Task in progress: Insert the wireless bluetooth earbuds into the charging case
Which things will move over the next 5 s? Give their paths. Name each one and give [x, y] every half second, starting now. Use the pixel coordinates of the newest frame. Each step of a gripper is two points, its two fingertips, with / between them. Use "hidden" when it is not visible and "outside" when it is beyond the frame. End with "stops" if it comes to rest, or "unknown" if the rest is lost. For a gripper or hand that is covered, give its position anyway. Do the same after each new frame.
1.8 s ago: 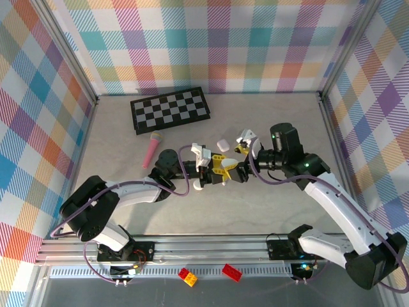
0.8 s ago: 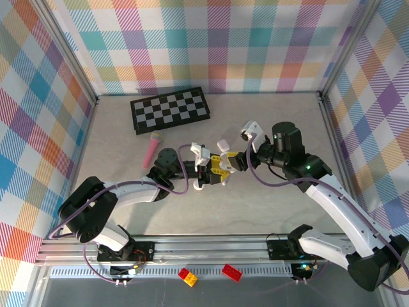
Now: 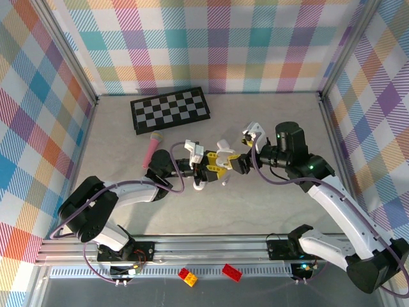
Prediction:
white oval charging case: [224, 159] [216, 153] [207, 148] [200, 142] [193, 135] [187, 130] [187, 130] [187, 131] [188, 132] [197, 136] [207, 141]
robot's left gripper: [226, 160]/[226, 168] [225, 161]/[225, 169] [210, 152]/[211, 158] [193, 139]/[195, 145] [188, 133]/[191, 139] [188, 133]/[191, 139] [188, 133]/[191, 139] [188, 133]/[191, 139] [188, 133]/[191, 139] [198, 141]/[201, 148] [208, 145]/[211, 152]
robot's right gripper: [229, 157]/[242, 142] [228, 157]/[237, 144] [231, 155]/[243, 145] [226, 162]/[237, 165] [216, 172]/[221, 175] [208, 166]/[213, 170] [205, 166]/[210, 169] [207, 168]/[210, 170] [214, 167]/[217, 168] [227, 152]/[231, 152] [224, 148]/[228, 146]

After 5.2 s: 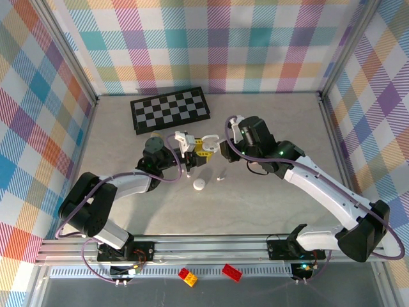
white oval charging case: [210, 143] [213, 145] [213, 146] [214, 146] [214, 146] [214, 146] [214, 146] [213, 145] [209, 141] [204, 136] [196, 130]
robot's left gripper: [210, 146]/[212, 153] [212, 147]/[215, 154] [213, 148]/[215, 155] [215, 149]/[217, 156] [216, 149]/[217, 156] [216, 149]/[217, 156] [216, 149]/[217, 156] [216, 148]/[217, 155] [216, 148]/[218, 156] [213, 143]/[215, 150] [196, 132]/[199, 139]
robot's right gripper: [222, 146]/[226, 145] [218, 147]/[222, 145] [219, 148]/[223, 146] [218, 150]/[222, 147] [216, 151]/[222, 146] [218, 149]/[222, 146] [219, 148]/[222, 145] [221, 148]/[224, 146] [218, 150]/[224, 145] [223, 149]/[235, 141] [221, 155]/[232, 153]

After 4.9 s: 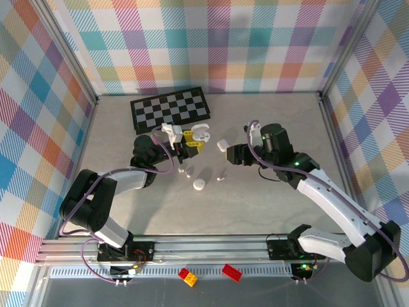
white oval charging case: [201, 133] [179, 119] [159, 106] [147, 97] [148, 97] [148, 98] [148, 98] [156, 102] [168, 107] [181, 112] [186, 116]
white earbud: [206, 136] [184, 122] [165, 109] [153, 99] [153, 100] [154, 100] [154, 101] [161, 104] [174, 109] [186, 114] hidden
robot's left gripper: [200, 135]/[203, 142] [180, 122]/[183, 128] [159, 109]/[163, 114] [148, 100]/[152, 104] [148, 100]/[153, 105] [149, 101]/[153, 106] [149, 101]/[153, 106] [149, 102]/[154, 107] [161, 106]/[166, 111] [181, 113]/[185, 119] [192, 120]/[196, 127]
robot's right gripper: [227, 152]/[238, 149] [203, 167]/[213, 166] [179, 171]/[190, 164] [179, 174]/[186, 167] [178, 173]/[184, 167] [177, 173]/[182, 167] [177, 171]/[180, 167] [181, 172]/[184, 169] [189, 155]/[192, 154] [190, 135]/[193, 134] [185, 125]/[188, 124]

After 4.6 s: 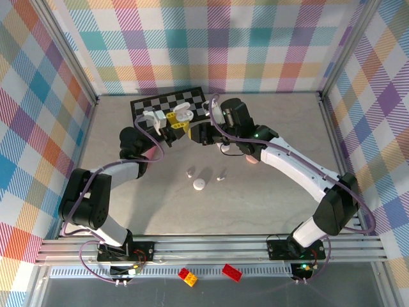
white oval charging case: [183, 113] [187, 117] [191, 122] [192, 123] [194, 125] [194, 125] [194, 124] [197, 129] [199, 132] [203, 132] [209, 133]
white earbud: [189, 115] hidden hidden hidden hidden hidden hidden [204, 134] hidden hidden hidden
robot's left gripper: [184, 115]/[188, 121] [193, 121]/[197, 128] [193, 126]/[197, 132] [194, 126]/[198, 132] [195, 128]/[199, 134] [196, 128]/[199, 134] [195, 127]/[199, 133] [198, 130]/[202, 137] [199, 132]/[202, 139] [204, 133]/[207, 140] [210, 133]/[214, 140]
robot's right gripper: [189, 133]/[192, 133] [185, 123]/[188, 123] [186, 124]/[189, 123] [186, 123]/[189, 123] [188, 123]/[192, 123] [188, 123]/[194, 123] [191, 125]/[199, 124] [198, 115]/[206, 114] [204, 123]/[213, 122] [210, 130]/[220, 134] [210, 131]/[212, 134]

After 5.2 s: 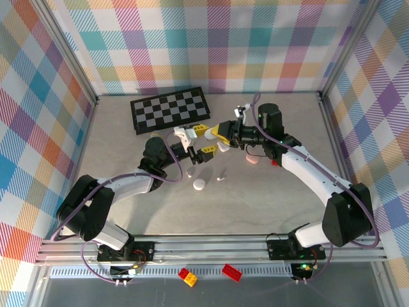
white oval charging case: [212, 134] [227, 151] [242, 168] [251, 179] stops
robot's left gripper: [210, 130]/[218, 145] [200, 143]/[212, 163] [192, 161]/[207, 178] [186, 169]/[203, 183] [193, 177]/[205, 188] [194, 180]/[204, 190] [197, 181]/[204, 188] [209, 170]/[214, 179] [221, 169]/[224, 180] [221, 169]/[225, 180] [220, 161]/[228, 181]
robot's right gripper: [214, 131]/[216, 135] [245, 153]/[248, 157] [247, 175]/[250, 178] [254, 167]/[267, 176] [259, 167]/[273, 174] [260, 168]/[274, 175] [260, 166]/[275, 173] [248, 157]/[260, 163] [229, 166]/[237, 170] [220, 172]/[224, 173] [226, 163]/[228, 163]

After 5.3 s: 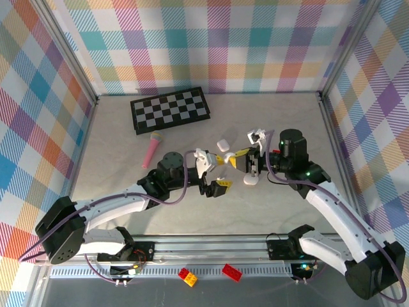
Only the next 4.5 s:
white round charging case: [229, 158] [229, 162] [230, 165] [229, 168] [225, 171] [220, 170] [216, 167] [212, 164] [196, 162] [185, 160]
robot's left gripper: [224, 163]/[231, 182] [230, 165]/[231, 176] [231, 169]/[231, 173] [228, 172]/[229, 175] [224, 171]/[224, 175] [224, 174]/[224, 177] [222, 173]/[223, 177] [216, 169]/[217, 173] [196, 171]/[198, 173] [184, 162]/[186, 164]
robot's right gripper: [230, 159]/[232, 157] [230, 164]/[230, 161] [230, 166]/[230, 163] [229, 153]/[236, 144] [227, 166]/[232, 153] [224, 175]/[227, 165] [225, 165]/[230, 156] [226, 161]/[233, 150] [228, 150]/[239, 148] [212, 170]/[222, 169]

